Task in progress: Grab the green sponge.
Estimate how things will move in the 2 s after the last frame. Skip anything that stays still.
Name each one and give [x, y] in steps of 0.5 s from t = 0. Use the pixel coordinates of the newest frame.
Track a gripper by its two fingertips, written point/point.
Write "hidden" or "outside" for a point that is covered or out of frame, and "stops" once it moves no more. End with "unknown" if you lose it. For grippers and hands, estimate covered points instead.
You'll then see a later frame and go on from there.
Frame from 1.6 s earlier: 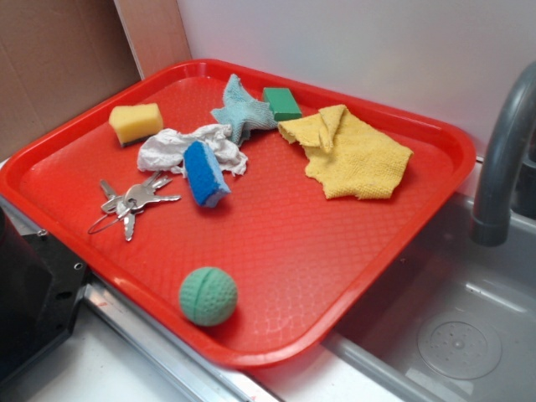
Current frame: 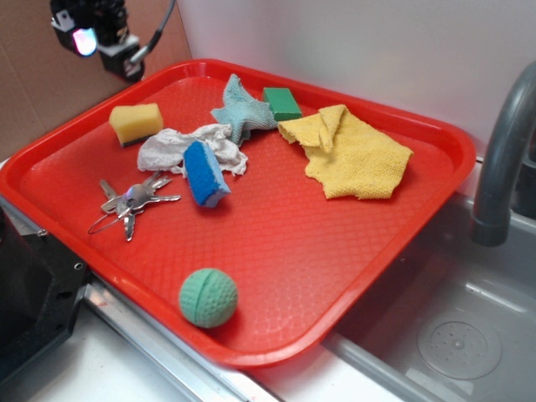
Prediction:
yellow sponge with green scouring side: [136, 124] [136, 125] [118, 108] [66, 55] [22, 3]
robot's right gripper: [92, 57]/[130, 76] [139, 107]/[143, 138] [162, 123]/[154, 146] [106, 52]/[109, 68] outside

